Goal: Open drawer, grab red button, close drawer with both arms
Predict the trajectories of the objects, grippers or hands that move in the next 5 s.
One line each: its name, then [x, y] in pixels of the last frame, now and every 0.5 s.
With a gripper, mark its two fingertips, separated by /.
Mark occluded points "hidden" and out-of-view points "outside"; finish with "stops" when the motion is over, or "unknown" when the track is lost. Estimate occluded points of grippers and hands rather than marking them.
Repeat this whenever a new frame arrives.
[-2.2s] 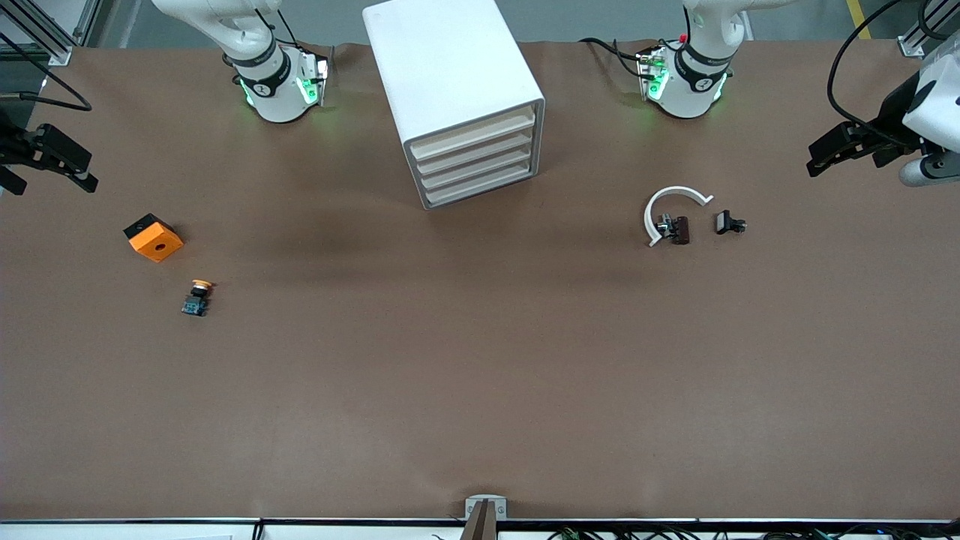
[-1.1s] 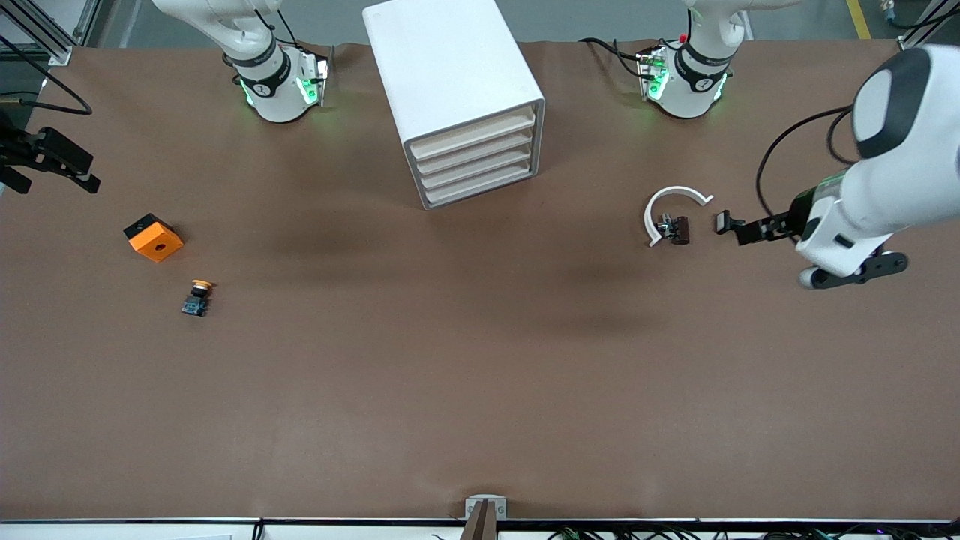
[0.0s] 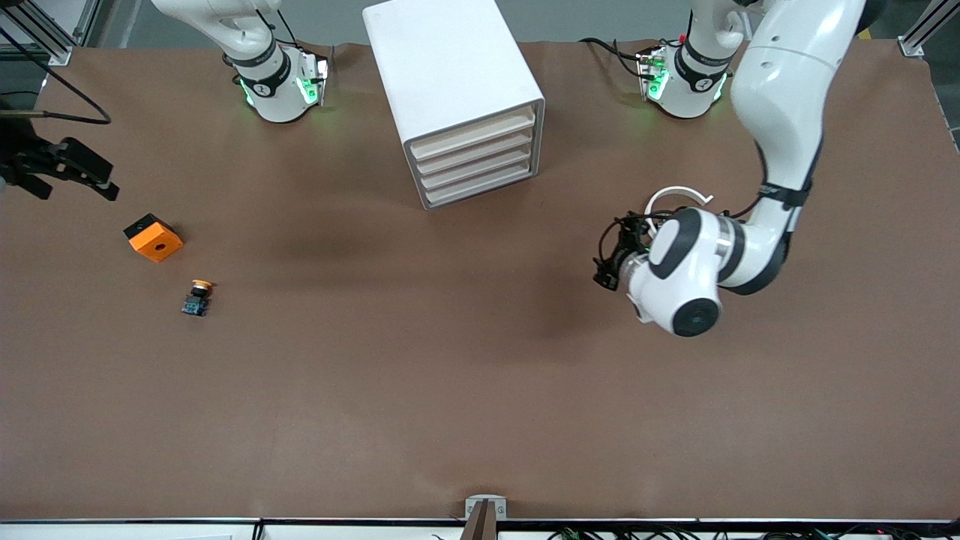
white drawer: [458, 100] [458, 100] [458, 100] [458, 100] [458, 100] [462, 113] [469, 132] [475, 146] [479, 157] [483, 168] [485, 171]
red push button: hidden hidden hidden hidden hidden hidden [477, 160] [479, 166] [484, 176] [488, 186] [489, 189]
robot's left gripper: [598, 259]/[618, 222] [532, 217]/[540, 179] [500, 186]/[502, 154] [493, 174]/[493, 152] [488, 164]/[487, 147] [484, 149]/[483, 144] [491, 163]/[491, 158] [504, 192]/[503, 188] [509, 203]/[509, 198] [515, 226]/[513, 209] [541, 265]/[539, 231]
robot's right gripper: [52, 194]/[114, 195] [160, 173]/[216, 184] [221, 170]/[275, 185] [259, 174]/[311, 191] [269, 175]/[318, 193] [267, 175]/[317, 194] [270, 175]/[319, 194] [314, 171]/[359, 196] [377, 165]/[416, 193] [423, 172]/[457, 202] [445, 176]/[476, 206]

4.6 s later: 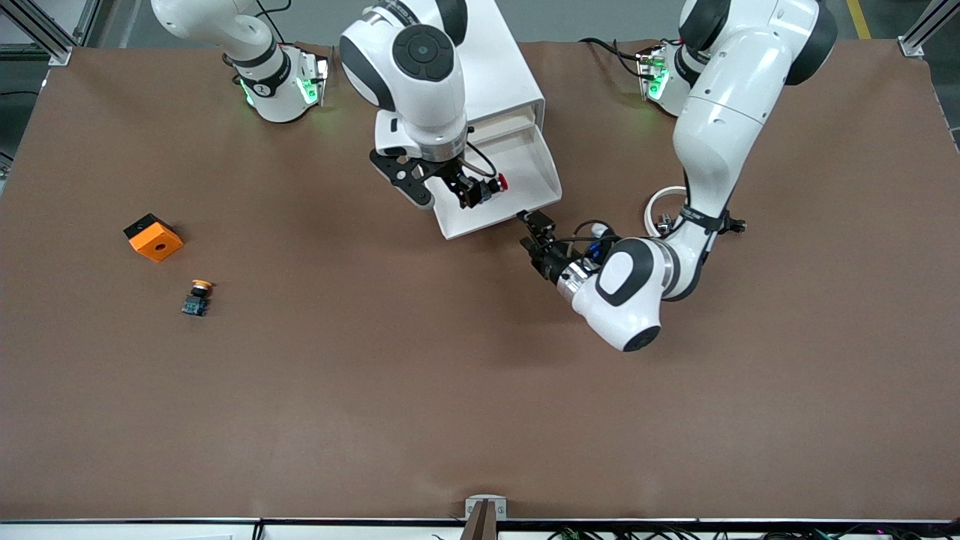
white drawer: [485, 171] [485, 171] [485, 171] [485, 171] [485, 171] [485, 171] [485, 171] [485, 171] [485, 171] [481, 165] [472, 141]
red push button: [489, 189] [489, 189] [489, 189] [489, 189] [489, 187] [440, 191] [328, 221] [226, 268] [224, 303] stops
robot's left gripper: [521, 237]/[519, 213] [551, 275]/[550, 240] [582, 295]/[587, 257] [602, 303]/[620, 263] [621, 304]/[652, 269] [612, 298]/[652, 272] [574, 282]/[614, 263] [526, 245]/[567, 232] [509, 233]/[550, 223] [503, 227]/[543, 218] [481, 201]/[520, 193]
robot's right gripper: [430, 174]/[463, 203] [448, 178]/[479, 207] [456, 179]/[486, 208] [469, 180]/[493, 202] [477, 186]/[491, 199] [433, 182]/[449, 198] [287, 218]/[310, 227] [211, 281]/[236, 283] [200, 322]/[222, 321] [221, 321]/[241, 319] [208, 317]/[227, 314]

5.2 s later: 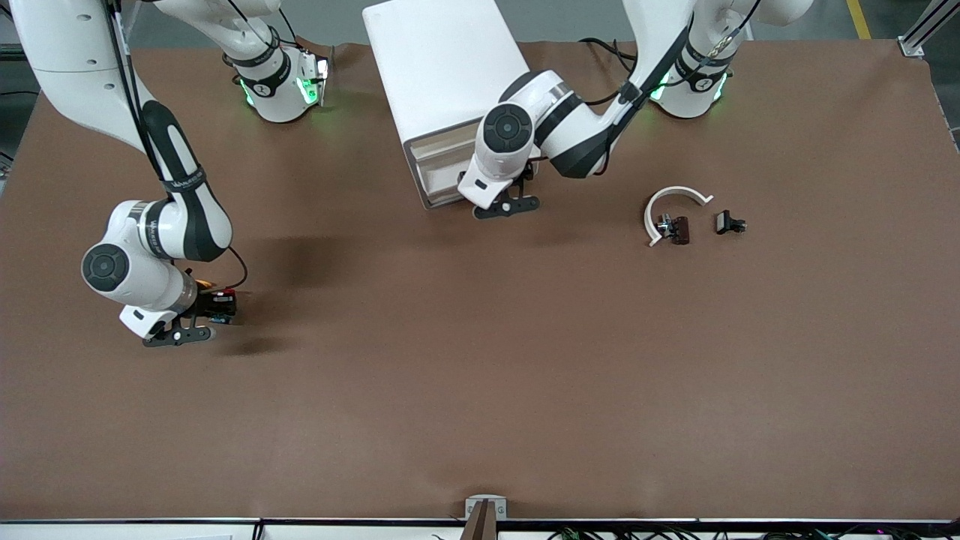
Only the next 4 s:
white drawer: [468, 129] [458, 103] stops
robot's left gripper: [473, 188]/[512, 181] [463, 168]/[502, 161] [479, 209]/[518, 196] [597, 291]/[636, 268] [719, 275]/[766, 254] [791, 225]/[851, 212] [779, 151]/[841, 144] [794, 141]/[855, 135] [790, 157]/[850, 152]
robot's right gripper: [211, 314]/[230, 311] [219, 308]/[238, 306] [200, 307]/[238, 303] [156, 276]/[201, 277] [110, 234]/[162, 236] [52, 198]/[112, 200] [23, 186]/[88, 189] stops

